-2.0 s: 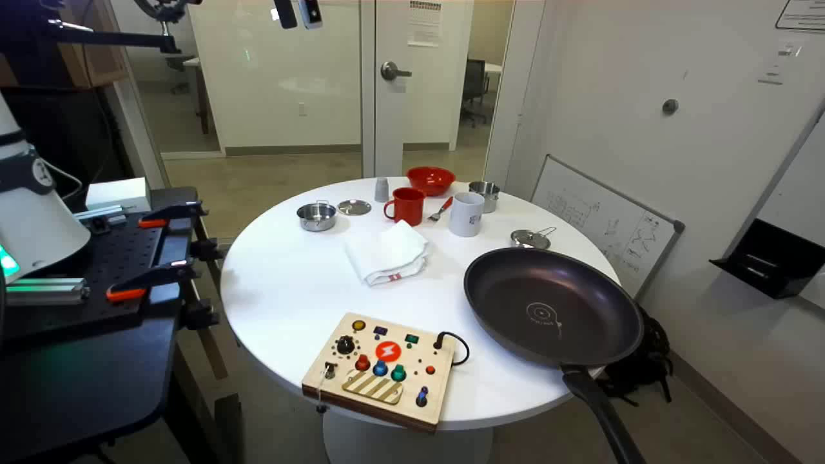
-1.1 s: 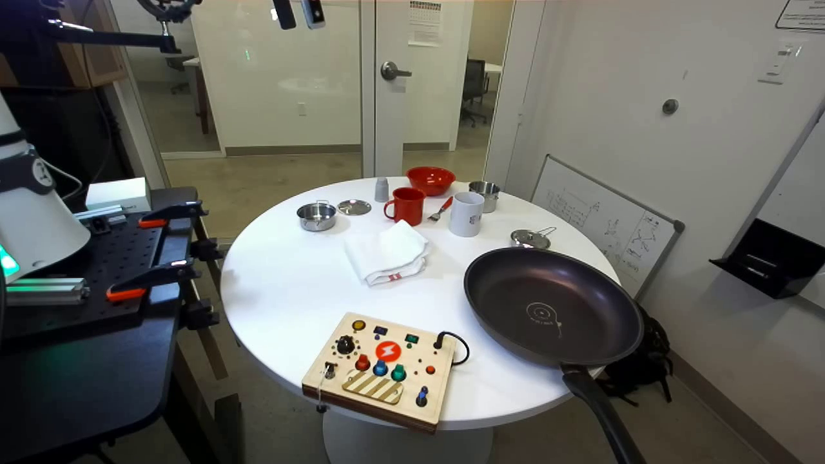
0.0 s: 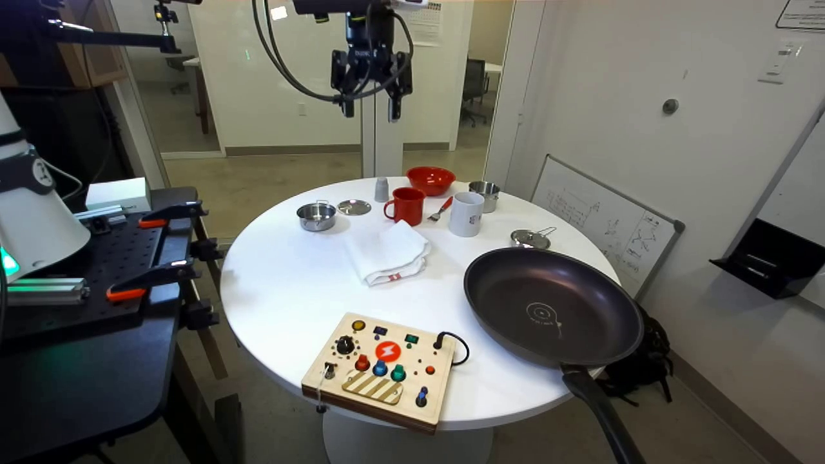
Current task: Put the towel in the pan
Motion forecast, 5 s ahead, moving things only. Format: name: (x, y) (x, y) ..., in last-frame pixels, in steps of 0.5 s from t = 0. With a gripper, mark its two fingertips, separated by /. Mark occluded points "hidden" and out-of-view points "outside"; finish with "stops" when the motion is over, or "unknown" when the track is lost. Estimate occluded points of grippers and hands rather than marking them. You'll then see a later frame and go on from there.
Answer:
gripper: (393, 122)/(353, 118) (390, 136)/(349, 131) (402, 157)/(363, 152) (414, 169)/(376, 165) (425, 175)/(387, 174) (414, 200)/(377, 196) (410, 217)/(373, 211) (406, 229)/(369, 222) (409, 240)/(372, 234) (412, 246)/(374, 241) (410, 252)/(374, 246)

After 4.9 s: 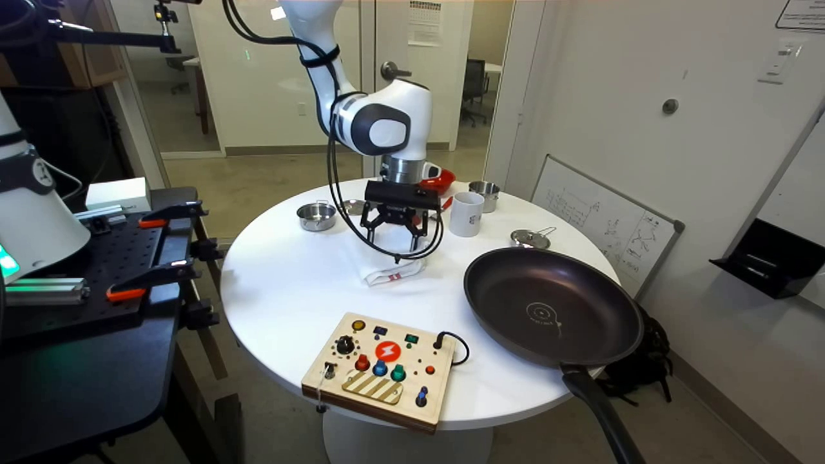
white towel with red stripes: (388, 253) (388, 253) (388, 253) (390, 253) (392, 253) (393, 254) (398, 251) (403, 246) (415, 237) (428, 229) (453, 227)
gripper: (410, 250)/(374, 245) (412, 255)/(375, 250) (410, 259)/(381, 254) (399, 258)/(391, 256) (397, 257)/(394, 256) (393, 254)/(390, 254) (401, 239)/(398, 239) (405, 230)/(402, 230) (415, 221)/(411, 221) (435, 202)/(431, 203) (460, 174)/(456, 175)

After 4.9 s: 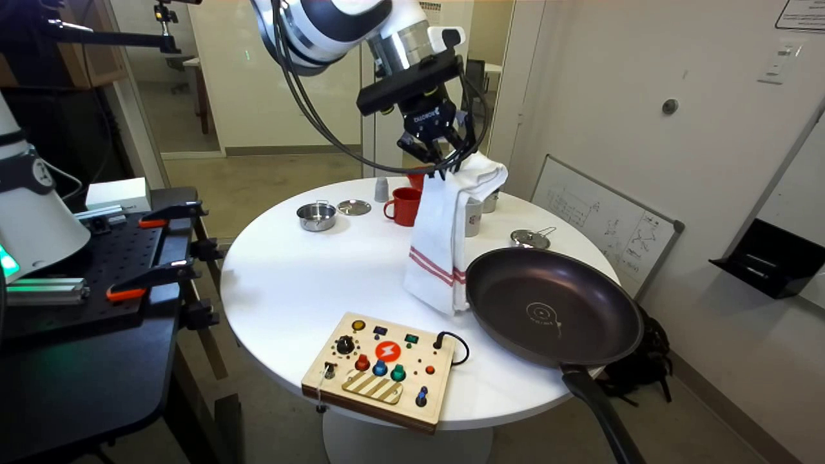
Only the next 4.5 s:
white towel with red stripes: (449, 231) (477, 203) (473, 200) (488, 209) (504, 217) (518, 227) (516, 245) (514, 260) (509, 303) (508, 311)
gripper: (456, 178)/(452, 180) (476, 147)/(472, 149) (476, 141)/(472, 143) (503, 125)/(498, 127) (533, 132)/(528, 133) (533, 175)/(529, 175) (529, 210)/(525, 210) (530, 217)/(525, 217) (545, 213)/(515, 214) (577, 185)/(519, 190)

